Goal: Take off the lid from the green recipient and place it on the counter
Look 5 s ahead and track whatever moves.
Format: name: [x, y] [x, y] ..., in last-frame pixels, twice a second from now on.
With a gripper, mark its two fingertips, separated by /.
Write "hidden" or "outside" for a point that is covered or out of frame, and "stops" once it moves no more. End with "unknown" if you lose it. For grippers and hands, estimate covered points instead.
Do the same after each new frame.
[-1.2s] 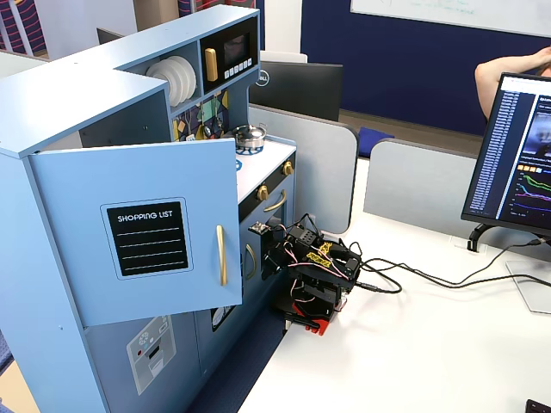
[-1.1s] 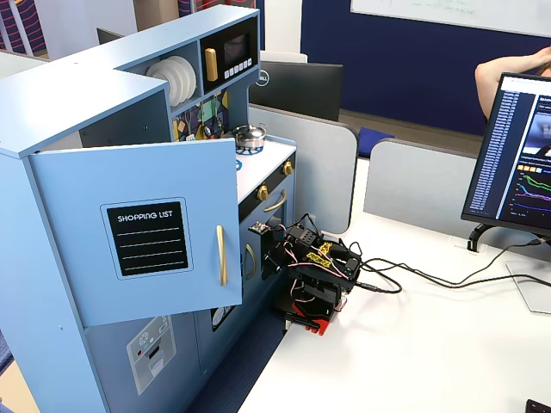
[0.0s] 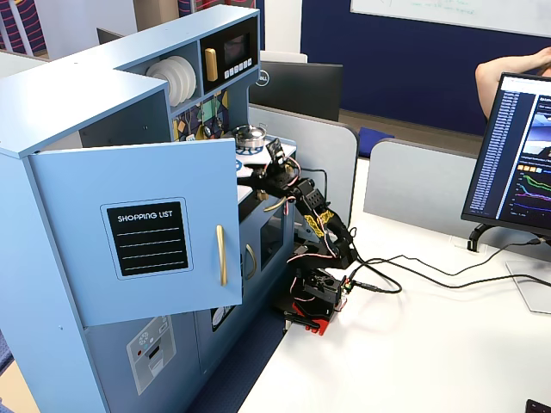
green lid: hidden hidden hidden hidden hidden hidden [239, 145] [234, 167] [233, 171] stops
black robot gripper: [230, 182]/[230, 179] [216, 178]/[216, 172] [211, 178]/[211, 162] [209, 173]/[210, 164] [210, 167]/[211, 162] [227, 155]/[228, 150] [246, 155]/[248, 150] [239, 176]/[242, 170] [239, 178]/[243, 172] [241, 175]/[246, 166] [260, 258]/[258, 253]

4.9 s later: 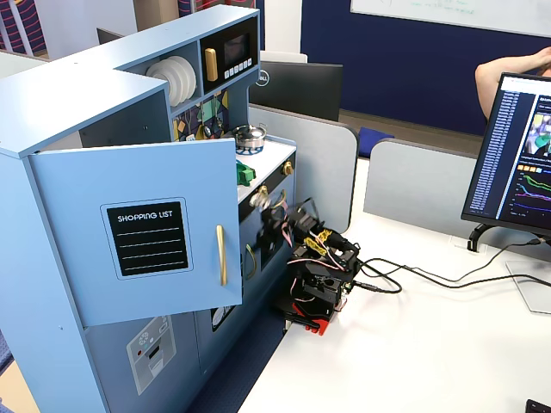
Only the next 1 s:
black robot gripper: [259, 251]/[257, 246] [263, 283]/[262, 279] [263, 283]/[262, 279]

